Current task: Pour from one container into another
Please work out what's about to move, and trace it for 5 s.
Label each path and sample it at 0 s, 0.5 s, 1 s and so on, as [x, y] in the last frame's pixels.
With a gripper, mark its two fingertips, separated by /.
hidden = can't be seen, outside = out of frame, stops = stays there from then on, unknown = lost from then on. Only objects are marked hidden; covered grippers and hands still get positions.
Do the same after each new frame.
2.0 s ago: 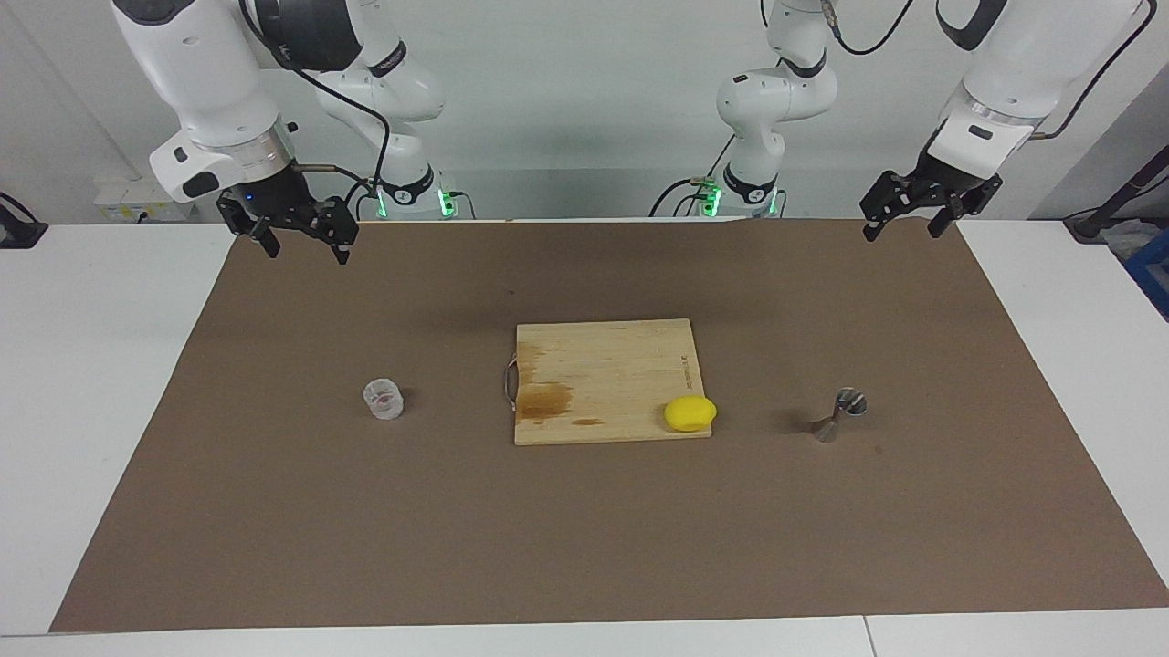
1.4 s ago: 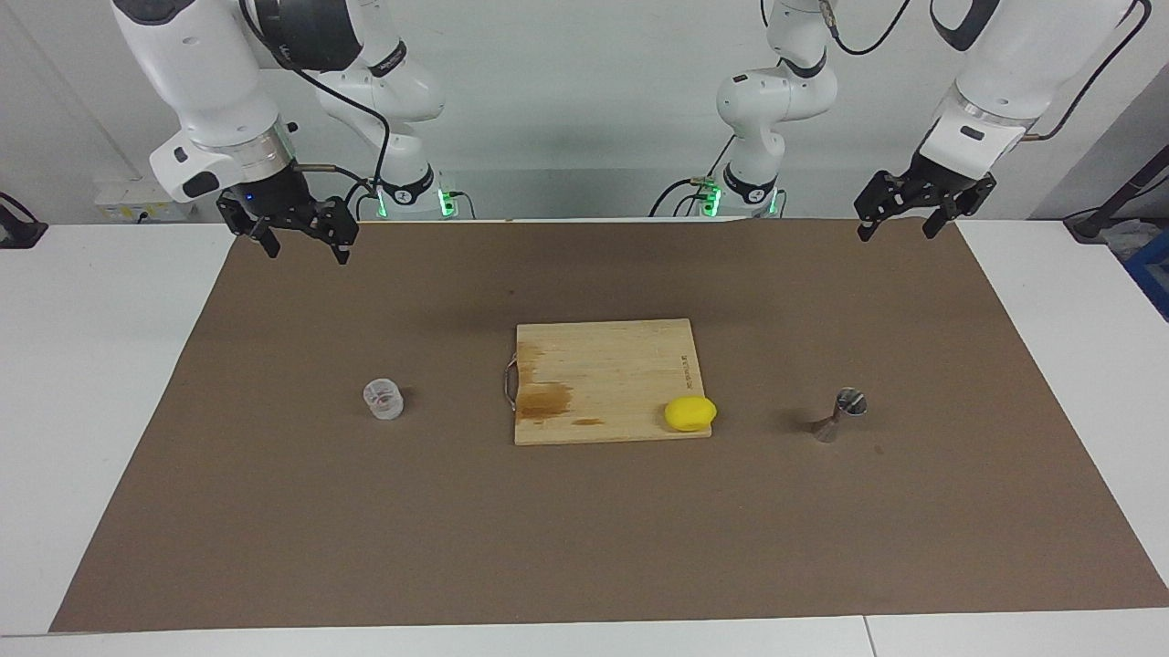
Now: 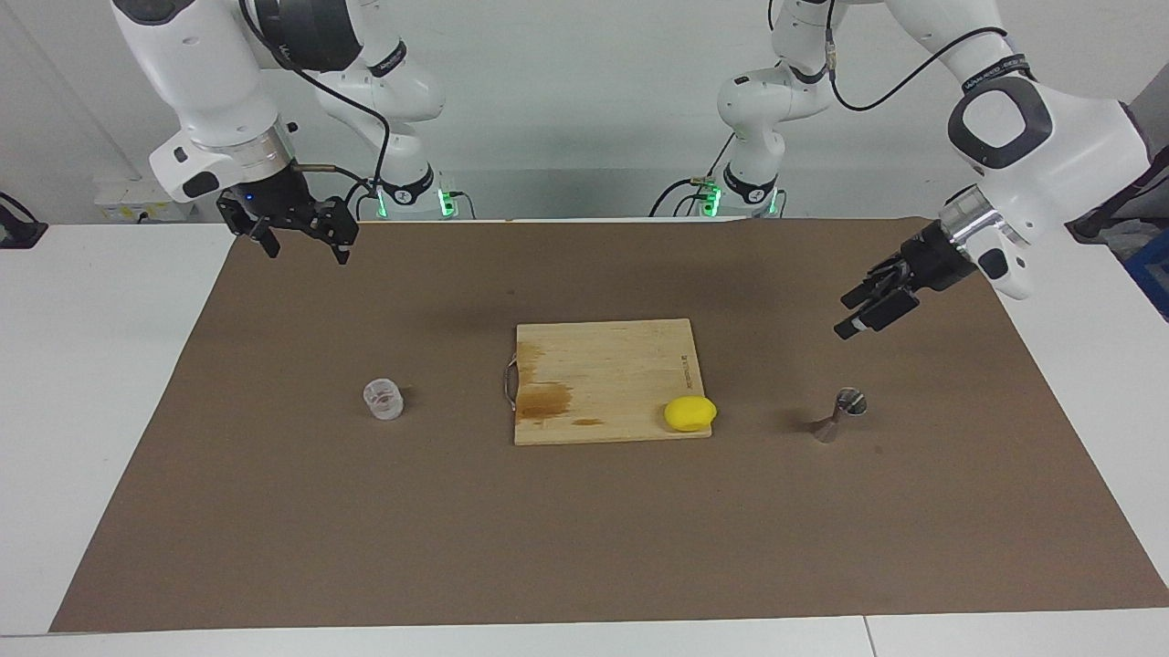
robot's left gripper: [843, 332]/[847, 305] [870, 372]/[841, 333] [900, 384]/[861, 346] [905, 390]/[868, 354] [921, 395]/[880, 360] [919, 399]/[875, 364] [936, 399]/[884, 364] [888, 396]/[845, 354] [873, 409]/[833, 366] stops

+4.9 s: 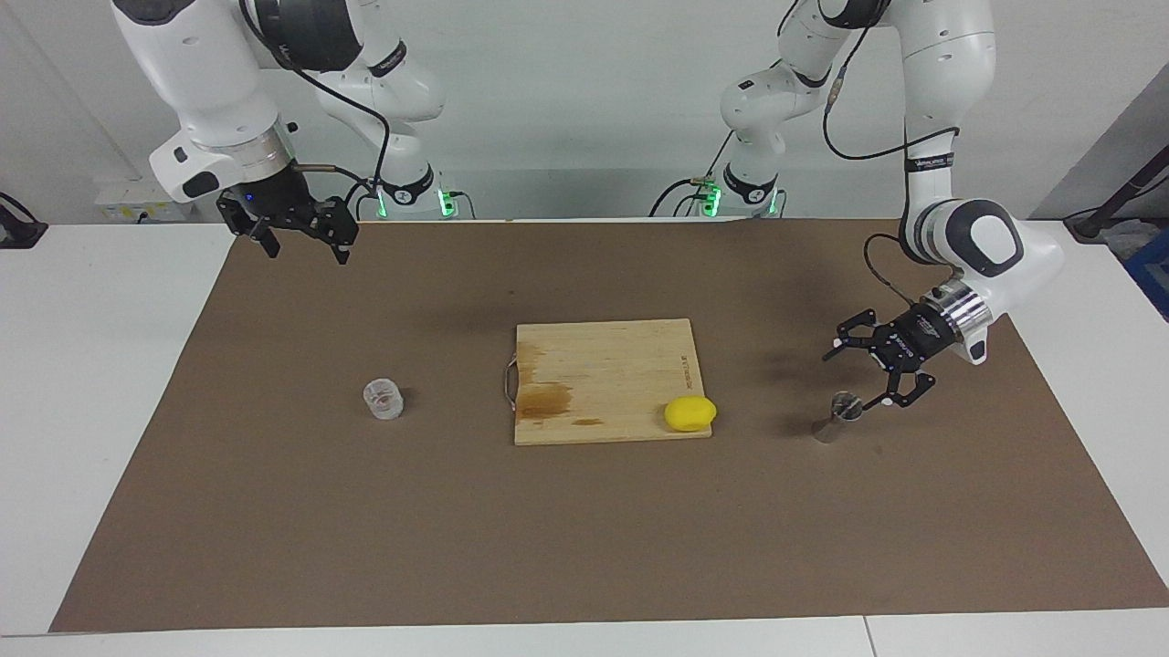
metal jigger: [838, 416] [840, 414] [840, 414] [840, 414] [840, 414] [840, 415] [828, 413] [747, 389] [635, 386] [568, 386] [556, 384]
robot's left gripper: [866, 408]/[828, 363] [875, 411]/[836, 366] [888, 425]/[845, 382] [877, 429]/[837, 387] [870, 427]/[837, 392] [868, 426]/[838, 394] [857, 422]/[836, 398] [781, 393]/[768, 365] [635, 380]/[627, 352] [562, 386]/[554, 361] [557, 386]/[548, 361]

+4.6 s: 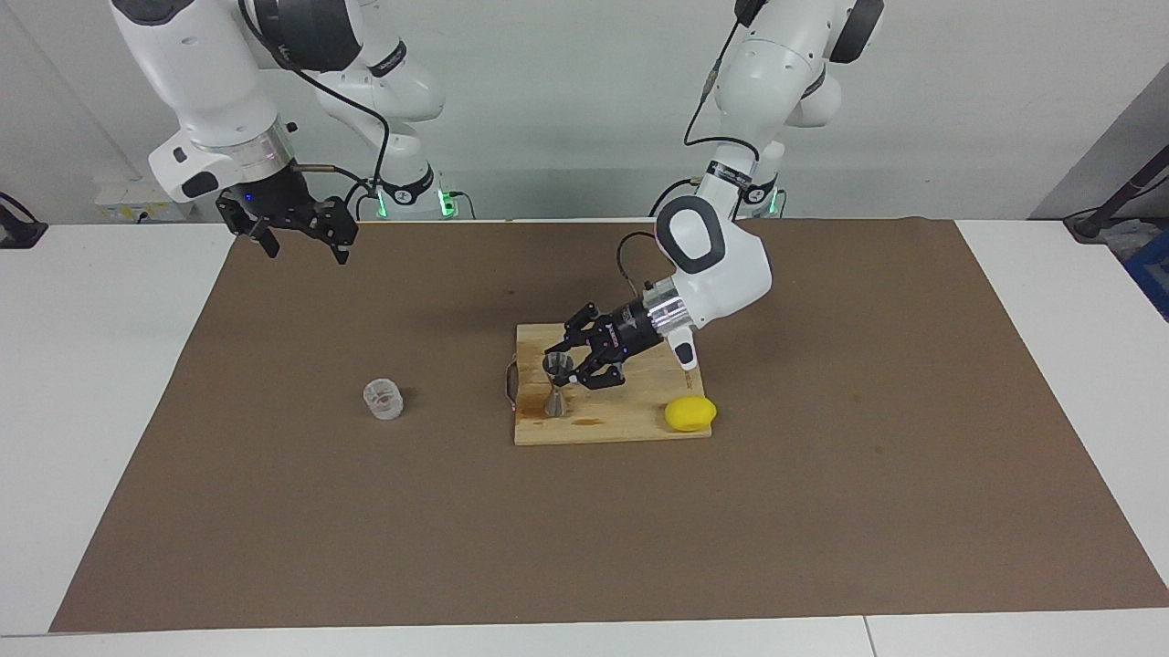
small clear glass: [384, 398] [384, 398] [384, 398] [384, 398] [384, 398] [384, 398] [384, 398] [384, 398] [399, 394] [431, 388] [463, 381]
robot's left gripper: [556, 384]/[549, 359] [555, 386]/[546, 361] [550, 384]/[541, 359] [548, 383]/[540, 358] [564, 395]/[545, 351] [563, 382]/[541, 334] [637, 377]/[619, 332] [780, 405]/[766, 368] [818, 387]/[843, 355] stops
robot's right gripper: [277, 252]/[341, 258] [277, 255]/[339, 261] [281, 268]/[338, 282] [305, 287]/[342, 314] [331, 332]/[352, 366] [342, 363]/[352, 400] [352, 376]/[353, 415] [363, 385]/[360, 426] [381, 386]/[380, 424] [391, 393]/[390, 415] [434, 389]/[433, 413]

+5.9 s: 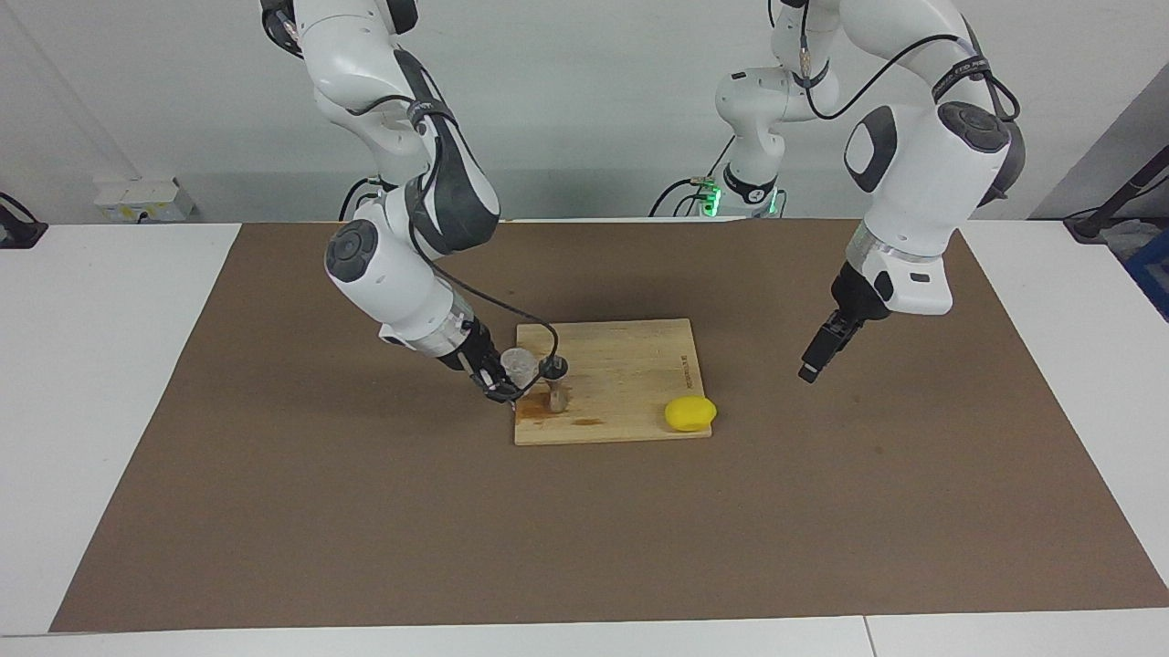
robot's left gripper: [815, 381]/[843, 351] [810, 377]/[836, 347] [856, 327]/[868, 302] [850, 316]/[894, 305] [871, 277]/[930, 277] [882, 237]/[945, 238] [868, 235]/[931, 237] [865, 237]/[927, 239] [865, 237]/[927, 239] [878, 241]/[939, 241] [878, 240]/[939, 241]

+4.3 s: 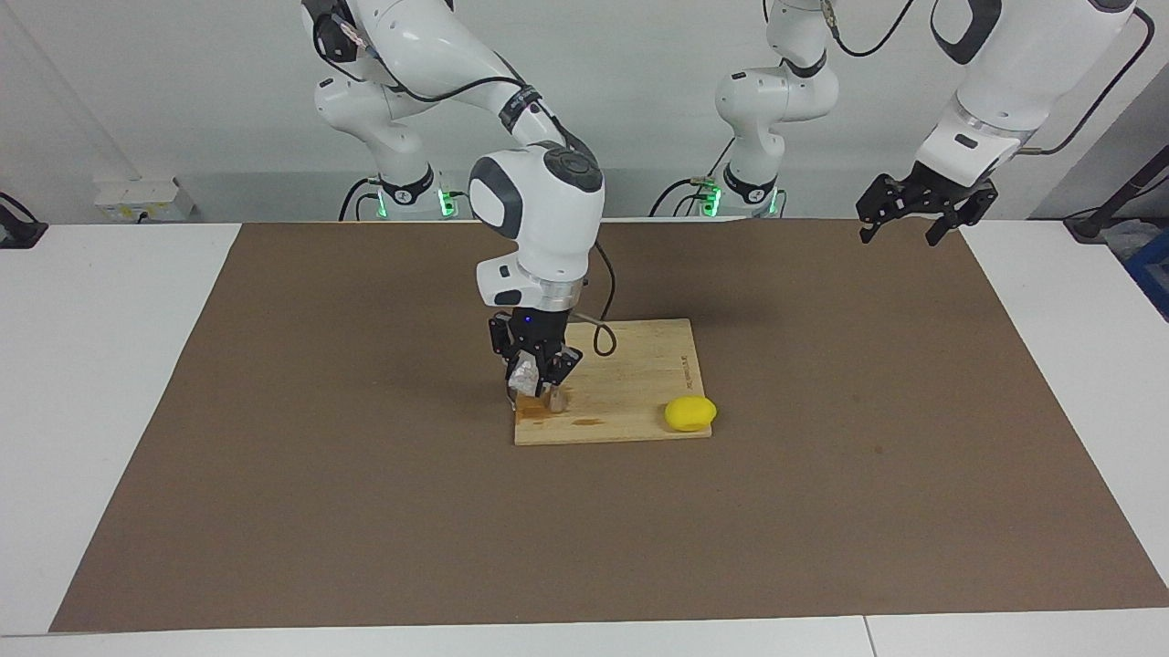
small clear glass: [524, 372] [524, 374] [525, 375] [525, 376] [518, 380] [504, 382] [459, 389] [408, 394] [384, 396] [371, 397] [365, 398]
robot's right gripper: [511, 379]/[537, 393] [510, 381]/[535, 395] [509, 383]/[535, 397] [510, 383]/[536, 397] [507, 383]/[531, 398] [495, 383]/[515, 400] [449, 391]/[458, 414] [406, 394]/[410, 417] [379, 395]/[382, 416] [370, 394]/[372, 417] [343, 381]/[346, 419]

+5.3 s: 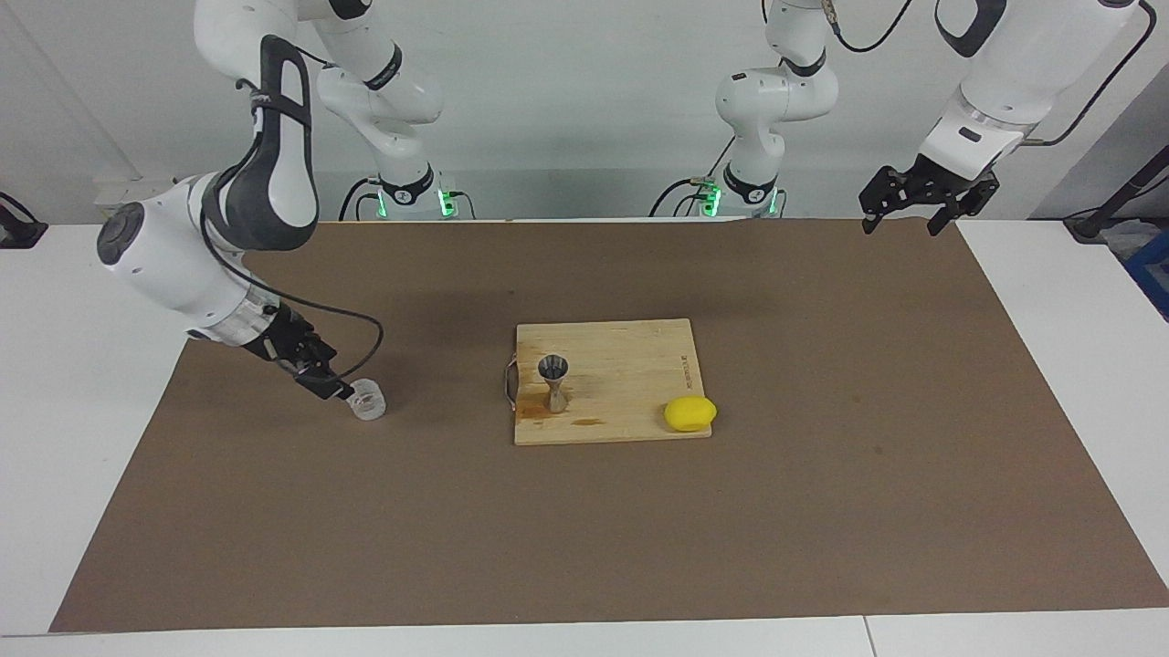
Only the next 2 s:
robot's right gripper: [332, 358]/[349, 393] [347, 340]/[393, 359] [307, 281]/[366, 291] [292, 256]/[354, 265] [292, 247]/[355, 255]

